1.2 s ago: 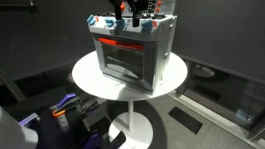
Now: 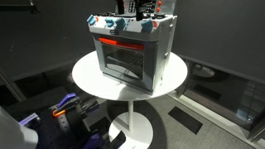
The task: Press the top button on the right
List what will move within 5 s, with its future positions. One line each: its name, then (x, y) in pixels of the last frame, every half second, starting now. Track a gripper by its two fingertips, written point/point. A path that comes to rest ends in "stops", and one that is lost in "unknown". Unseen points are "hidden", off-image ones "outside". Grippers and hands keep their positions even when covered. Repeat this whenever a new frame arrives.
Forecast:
black robot gripper: (121, 13)/(139, 20) outside outside outside (157, 0)/(171, 5) (157, 3)/(171, 7) (158, 4)/(173, 8) (155, 2)/(170, 6) outside outside outside

